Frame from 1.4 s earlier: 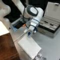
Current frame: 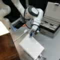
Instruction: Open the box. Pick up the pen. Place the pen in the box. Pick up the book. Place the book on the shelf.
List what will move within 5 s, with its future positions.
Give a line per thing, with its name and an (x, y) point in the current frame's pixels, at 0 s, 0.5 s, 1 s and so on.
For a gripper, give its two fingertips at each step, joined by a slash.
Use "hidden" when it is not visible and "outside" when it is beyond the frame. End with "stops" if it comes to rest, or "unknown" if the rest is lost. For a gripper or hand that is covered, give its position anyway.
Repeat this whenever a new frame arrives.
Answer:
white spiral notebook: (32, 46) (35, 45) (35, 41) (35, 36) (33, 33) (30, 30) (28, 27) (25, 25) (20, 24) (14, 26) (9, 31)
gripper: (30, 37)/(30, 38) (33, 35)/(33, 36) (35, 33)/(34, 33) (35, 26)/(35, 27) (34, 23)/(33, 24) (32, 21)/(32, 21) (31, 18)/(30, 18) (29, 15)/(29, 16) (24, 13)/(23, 13) (19, 17)/(18, 17) (13, 20)/(12, 20)

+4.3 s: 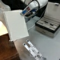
white spiral notebook: (16, 25) (11, 29) (6, 33) (1, 38) (0, 39) stops
gripper: (21, 14)/(20, 14) (15, 19)/(15, 19) (9, 21)/(9, 21) (3, 27)/(3, 27) (2, 28)/(2, 28) (3, 29)/(2, 30) (7, 28)/(5, 28) (16, 24)/(13, 25) (21, 22)/(19, 23) (24, 24)/(25, 24) (26, 25)/(29, 23)

